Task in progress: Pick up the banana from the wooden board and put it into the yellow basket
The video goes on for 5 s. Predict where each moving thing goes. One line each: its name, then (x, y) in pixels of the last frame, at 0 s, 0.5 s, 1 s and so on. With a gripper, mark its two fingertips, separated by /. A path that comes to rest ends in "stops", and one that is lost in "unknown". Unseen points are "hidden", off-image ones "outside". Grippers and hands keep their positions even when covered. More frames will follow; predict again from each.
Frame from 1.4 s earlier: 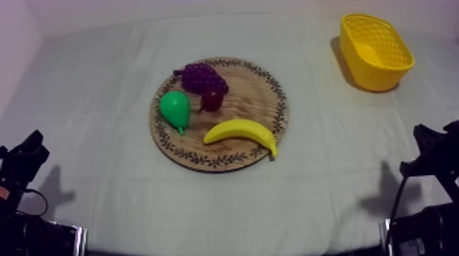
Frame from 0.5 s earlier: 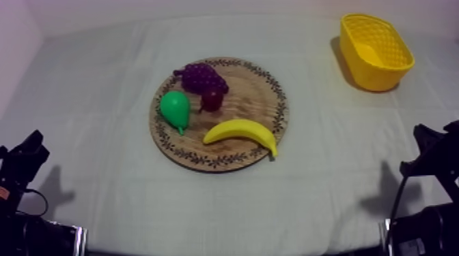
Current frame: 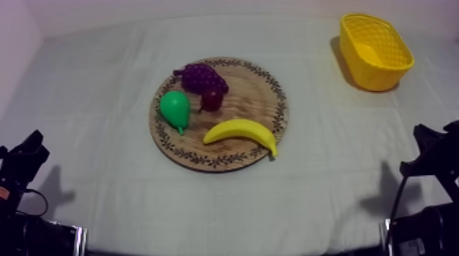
yellow banana: (242, 132) (242, 132) (242, 132) (242, 132) (242, 132) (242, 132) (242, 132) (242, 132) (242, 132) (242, 132) (244, 122)
robot's right gripper: (417, 129)/(417, 129) (417, 129)/(417, 129) (421, 132)/(422, 132) (422, 118)/(424, 117) (394, 72)/(396, 70) (318, 86)/(320, 82) (273, 135)/(274, 129) (265, 163)/(277, 107) (249, 151)/(263, 102) (235, 144)/(251, 103) (237, 146)/(251, 111)

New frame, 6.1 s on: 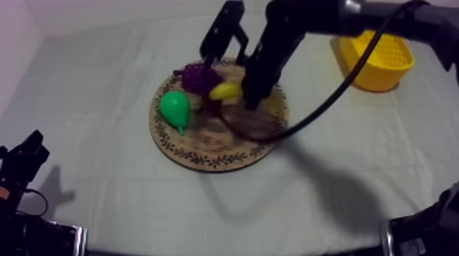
yellow banana: (249, 94) (295, 16) (362, 9) (382, 34) (378, 46) (375, 55) (373, 59) stops
robot's right gripper: (247, 102)/(252, 86) (287, 28)/(298, 19) (353, 11)/(365, 7) (377, 31)/(388, 30) (369, 39)/(381, 38) (372, 36)/(381, 35) (402, 34)/(403, 34) (417, 65)/(417, 65) (412, 129)/(413, 129) (419, 137)/(419, 137) (422, 131)/(422, 131)

